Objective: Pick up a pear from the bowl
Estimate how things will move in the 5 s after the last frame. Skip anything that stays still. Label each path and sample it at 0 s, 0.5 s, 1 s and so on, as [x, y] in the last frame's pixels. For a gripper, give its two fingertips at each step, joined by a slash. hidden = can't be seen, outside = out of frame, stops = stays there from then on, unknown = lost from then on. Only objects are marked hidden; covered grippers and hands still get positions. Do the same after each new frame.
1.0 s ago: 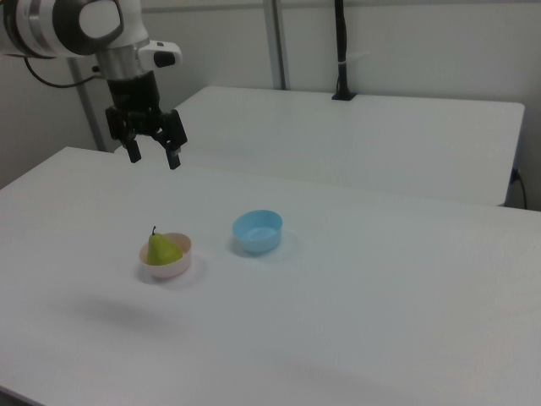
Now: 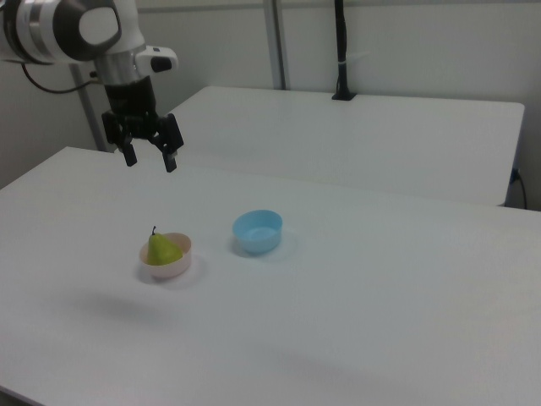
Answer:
green pear: [163, 251] [163, 251] [163, 251] [163, 251] [163, 250] [163, 248] [159, 228] [155, 201] [208, 219] [248, 240] [261, 266]
gripper: [171, 170]/[135, 165] [161, 195]/[124, 192] [164, 221]/[128, 219] [172, 243]/[138, 242] [177, 254]/[149, 253] [176, 252]/[150, 252] [173, 231]/[147, 231] [164, 200]/[138, 200] [205, 205]/[178, 202] [268, 247]/[241, 242] [274, 268]/[248, 262]

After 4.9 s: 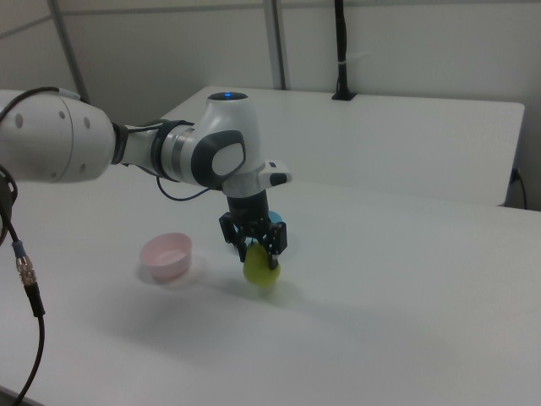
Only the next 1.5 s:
gripper: [274, 268]/[247, 262] [279, 270]/[243, 262] [267, 227]/[231, 222] [210, 181]/[176, 176]

